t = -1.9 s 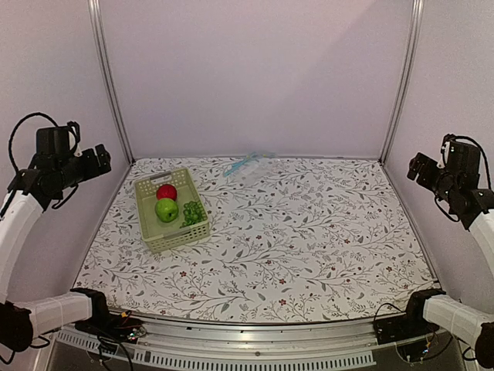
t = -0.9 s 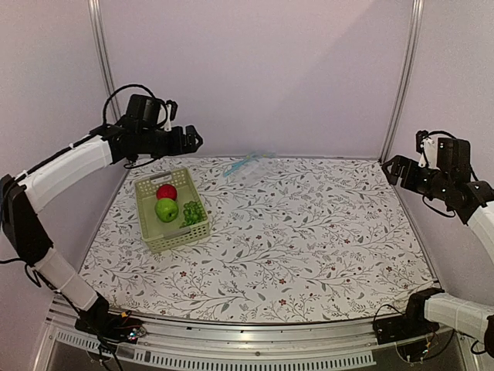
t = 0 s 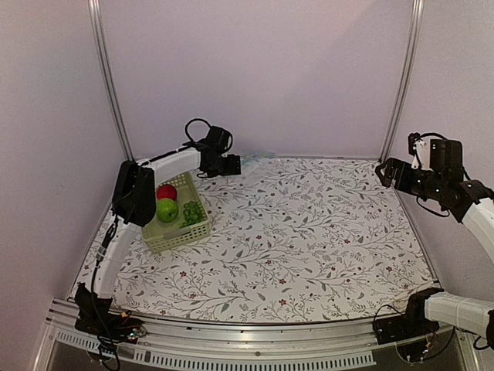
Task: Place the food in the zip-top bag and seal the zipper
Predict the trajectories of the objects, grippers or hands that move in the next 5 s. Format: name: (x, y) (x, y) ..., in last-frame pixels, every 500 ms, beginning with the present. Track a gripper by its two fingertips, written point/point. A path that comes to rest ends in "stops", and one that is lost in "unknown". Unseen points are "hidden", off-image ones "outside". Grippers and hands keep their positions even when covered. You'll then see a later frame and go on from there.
clear zip-top bag with blue zipper: (249, 170) (249, 170) (249, 170) (249, 171) (248, 174) (250, 184) (266, 176) (278, 183) (282, 190) stops
robot's left gripper: (219, 171)/(238, 169) (218, 175)/(232, 172) (219, 176)/(229, 172) (225, 174)/(228, 172) (228, 177)/(228, 177) (230, 186)/(230, 186) (253, 173)/(253, 173) (256, 180)/(256, 180) (243, 176)/(243, 176) (233, 178)/(233, 178) (232, 180)/(232, 180)
robot's right gripper: (376, 169)/(400, 177) (375, 169)/(400, 177) (374, 169)/(399, 177) (374, 170)/(398, 178) (374, 170)/(398, 178) (374, 170)/(398, 178) (366, 174)/(389, 180) (352, 177)/(365, 179) (344, 187)/(347, 185) (332, 178)/(333, 176) (321, 174)/(321, 172)

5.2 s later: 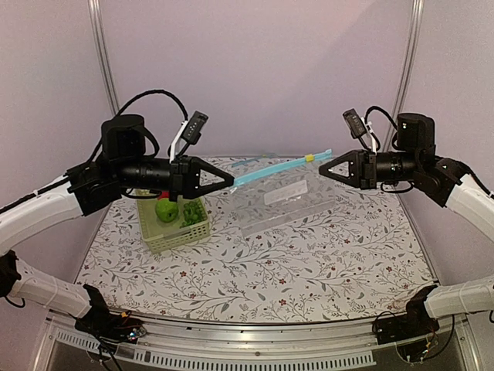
clear zip-top bag with blue zipper: (284, 193) (287, 208) (291, 224) (294, 239) (294, 240) (290, 239) (283, 236) (287, 227) (289, 225) (293, 219) (294, 217)
robot's left gripper: (233, 181)/(233, 181) (219, 172)/(235, 188) (270, 194)/(279, 213) (285, 200)/(287, 211) (295, 212)/(296, 218) (297, 214)/(297, 215) (295, 214)/(295, 215) (293, 207)/(293, 208) (289, 210)/(289, 211) (280, 216)/(280, 217) (269, 222)/(269, 223)
robot's right gripper: (320, 171)/(320, 171) (321, 183)/(321, 183) (310, 218)/(310, 218) (309, 222)/(309, 221) (310, 223)/(309, 223) (309, 223)/(309, 223) (308, 215)/(308, 215) (313, 202)/(313, 201) (315, 198)/(315, 198) (320, 191)/(320, 191) (321, 189)/(321, 189)

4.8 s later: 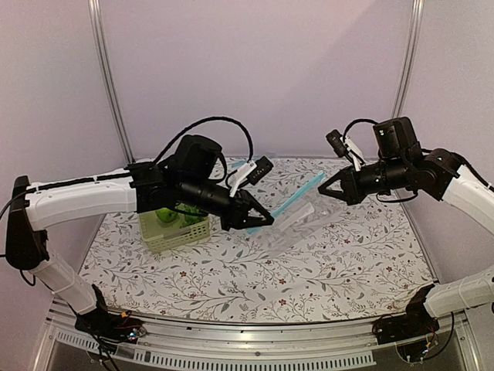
clear zip-top bag with blue zipper: (294, 217) (295, 216) (294, 216) (279, 221) (272, 220) (267, 220) stops
robot's left gripper: (272, 221)/(272, 222) (266, 224)/(266, 224) (262, 224)/(262, 225) (247, 220)/(248, 221) (250, 237)/(251, 238) (251, 239)/(252, 240) (251, 241)/(252, 241) (252, 240)/(253, 240) (251, 239)/(252, 240) (254, 240)/(255, 240) (256, 244)/(257, 244)
robot's right gripper: (321, 189)/(321, 189) (322, 188)/(322, 188) (321, 188)/(321, 188) (315, 178)/(333, 180) (291, 200)/(307, 208) (276, 210)/(290, 218) (270, 213)/(280, 219) (272, 214)/(276, 217) (272, 218)/(275, 220) (270, 219)/(274, 221) (267, 213)/(272, 217)

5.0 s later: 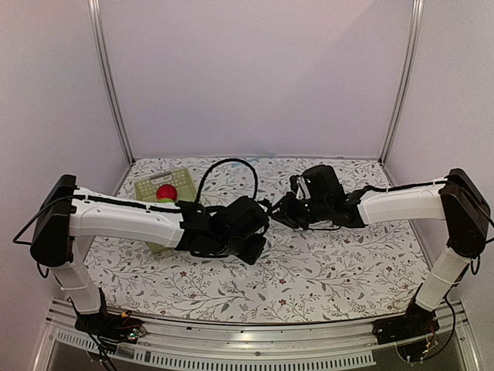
clear zip-top bag with blue zipper: (267, 221) (264, 223) (263, 222) (262, 223) (262, 223) (262, 222) (262, 223) (267, 225) (272, 224) stops
robot's left gripper: (256, 244)/(257, 244) (253, 247)/(255, 248) (254, 245)/(255, 245) (256, 247)/(257, 248) (254, 246)/(255, 246) (252, 245)/(253, 245) (256, 247)/(257, 248) (252, 236)/(271, 242) (266, 231)/(284, 233) (269, 229)/(284, 229) (273, 230)/(282, 230)
robot's right gripper: (267, 213)/(272, 217) (269, 211)/(274, 215) (271, 216)/(281, 223) (269, 215)/(273, 218) (268, 213)/(276, 219) (276, 210)/(287, 216) (274, 215)/(278, 218) (275, 208)/(276, 209) (279, 207)/(280, 208) (280, 212)/(281, 212) (280, 213)/(281, 213)

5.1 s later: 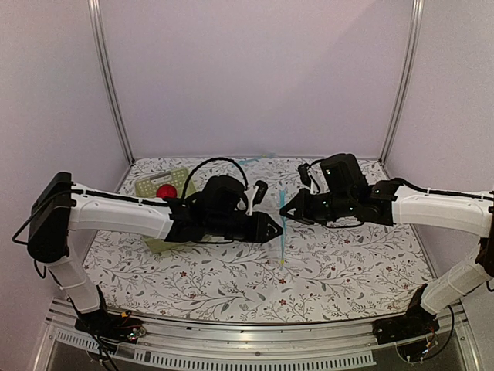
robot's left gripper: (274, 231)/(281, 230) (278, 233)/(281, 233) (280, 229)/(283, 229) (280, 233)/(283, 234) (281, 233)/(287, 233) (288, 232)/(288, 232) (284, 234)/(284, 234) stops
robot's right gripper: (280, 213)/(281, 213) (281, 213)/(281, 213) (282, 211)/(283, 211) (283, 211)/(283, 211) (283, 210)/(284, 210) (283, 210)/(284, 210) (289, 206)/(304, 210) (287, 235)/(301, 235) (284, 241)/(298, 240) (283, 240)/(296, 238) (287, 235)/(299, 234)

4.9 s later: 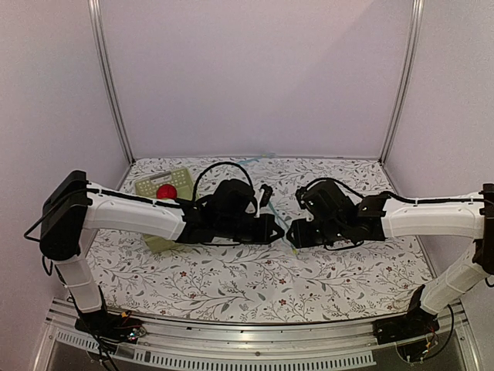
clear zip-top bag with blue zipper: (283, 230) (286, 231) (280, 224) (284, 222) (288, 219) (288, 219) (288, 219) (283, 221) (281, 222) (283, 222) (288, 221)
robot's left gripper: (283, 233)/(283, 233) (287, 235)/(287, 235) (269, 235)/(269, 235) (263, 232)/(263, 232) (274, 219)/(289, 218) (273, 213)/(292, 212) (264, 214)/(285, 215) (263, 216)/(269, 216) (259, 219)/(260, 219) (265, 217)/(270, 217) (242, 203)/(261, 204)
robot's right gripper: (287, 236)/(299, 235) (287, 227)/(292, 227) (294, 223)/(294, 223) (295, 222)/(295, 222) (291, 221)/(291, 221) (290, 221)/(290, 221) (289, 222)/(290, 222) (290, 222)/(290, 222) (297, 218)/(298, 218) (291, 220)/(291, 220) (288, 223)/(288, 223)

